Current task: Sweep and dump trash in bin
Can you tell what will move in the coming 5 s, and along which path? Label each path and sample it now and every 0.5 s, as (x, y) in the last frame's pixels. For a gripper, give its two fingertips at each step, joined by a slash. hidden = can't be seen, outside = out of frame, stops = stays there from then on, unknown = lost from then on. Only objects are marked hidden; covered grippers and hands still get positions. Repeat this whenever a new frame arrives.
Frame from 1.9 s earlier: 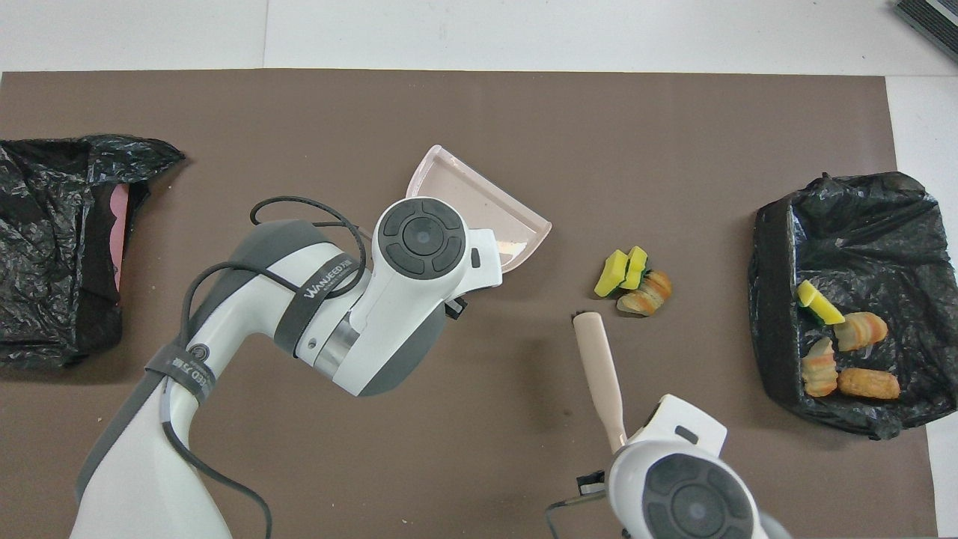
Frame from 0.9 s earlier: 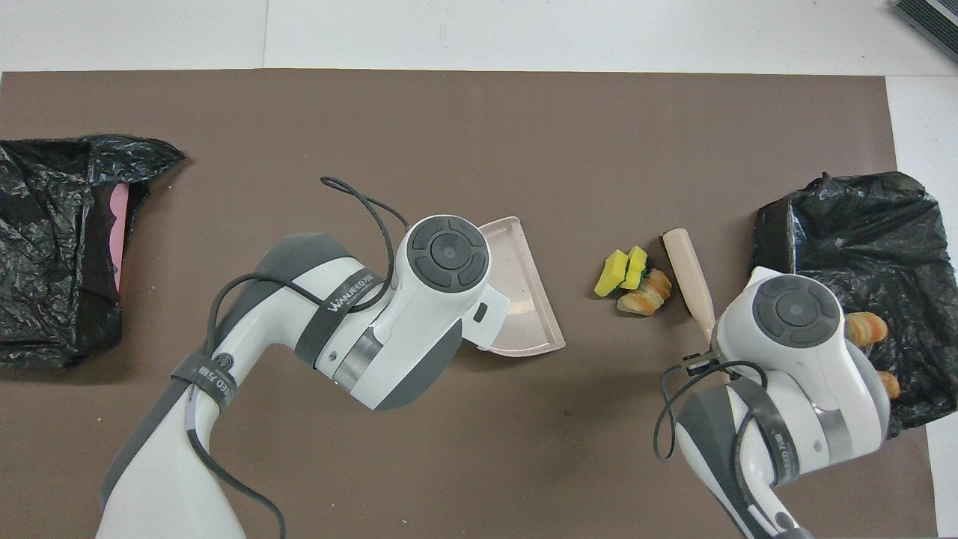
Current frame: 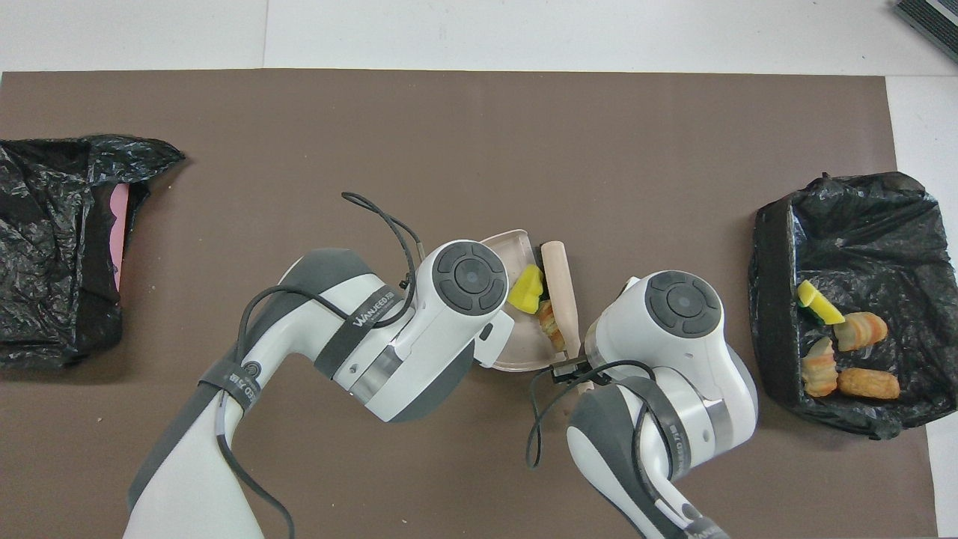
pale pink dustpan: (495, 311) (497, 311) (493, 294) (415, 253) (298, 225) (154, 225) (47, 245) (5, 260) hidden hidden hidden
beige hand brush: (566, 320) (559, 308) (606, 351) (549, 411) (492, 441) (489, 454) stops
yellow-green sponge piece: (519, 292) (503, 289) (488, 271) (407, 236) (288, 210) (180, 205) hidden hidden hidden (5, 231) hidden
yellow-green sponge piece: (530, 286) (517, 289) (509, 270) (434, 234) (319, 205) (214, 199) hidden hidden hidden (10, 247) hidden
small croissant: (551, 322) (522, 336) (509, 315) (428, 282) (316, 257) (214, 252) hidden hidden hidden (16, 290) hidden
robot's left gripper: (420, 335)/(415, 316) (423, 338)/(418, 319) (417, 317)/(413, 298) (336, 268)/(334, 248) (188, 248)/(185, 226) (11, 265)/(4, 243) outside outside outside outside outside
robot's right gripper: (586, 373)/(571, 377) (579, 370)/(563, 374) (632, 420)/(613, 423) (567, 482)/(548, 484) (491, 508)/(473, 509) (503, 520)/(486, 520) (505, 517)/(484, 518) (522, 454)/(461, 454) (562, 378)/(498, 374) (644, 317)/(575, 314) (806, 261)/(733, 255)

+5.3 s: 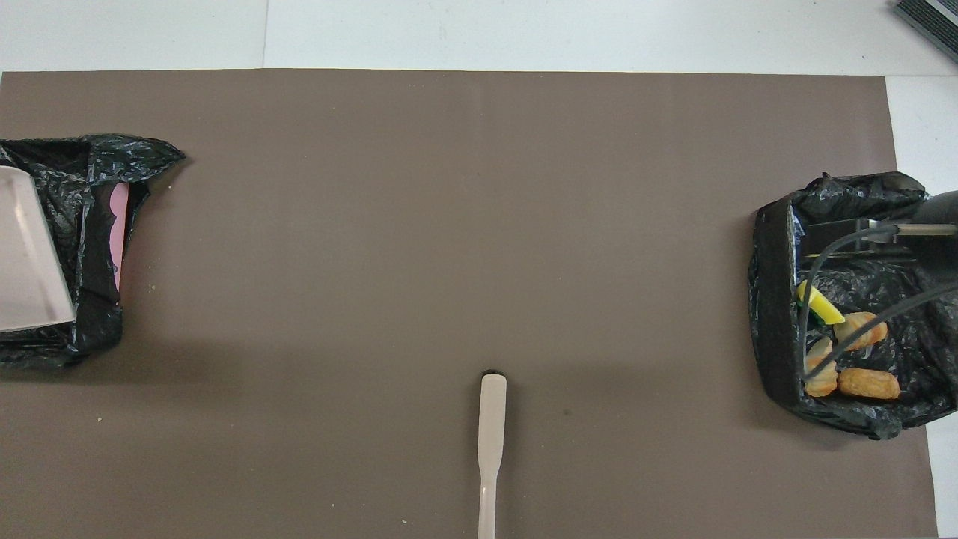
pale pink dustpan: (18, 256) (157, 242) (307, 235) (413, 217) (461, 212) (487, 209) stops
robot's left gripper: outside (58, 307)/(42, 290) (274, 315)/(254, 306) (407, 297)/(387, 294) (478, 283)/(458, 283) (497, 275)/(478, 274) (518, 284)/(474, 282) (516, 283)/(455, 280) (382, 310)/(306, 301) (209, 320)/(123, 301) (119, 308)/(23, 291)
robot's right gripper: (884, 250)/(804, 245) outside/(918, 268) outside/(904, 276) stops

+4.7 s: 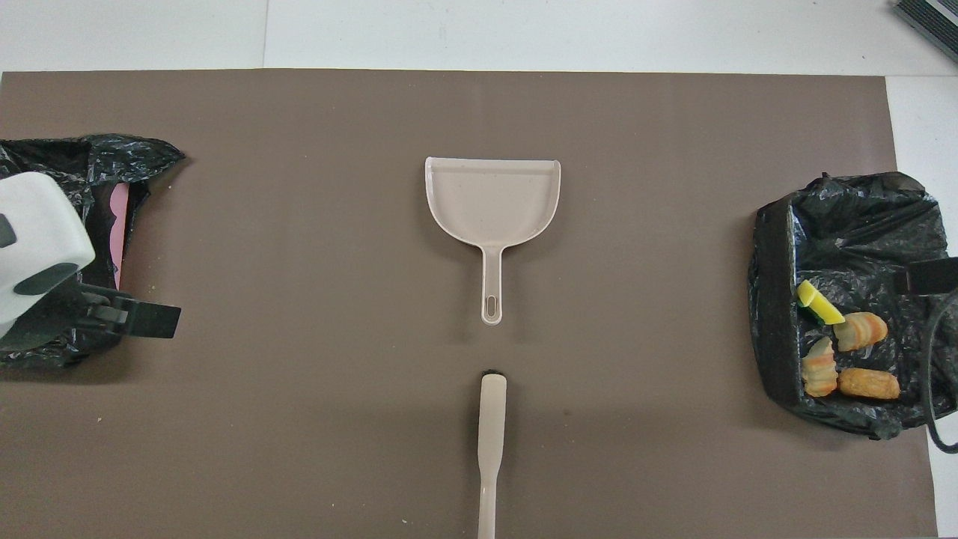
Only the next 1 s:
robot's left gripper: (157, 316)/(66, 298) (110, 292)/(16, 278) (97, 289)/(3, 275)

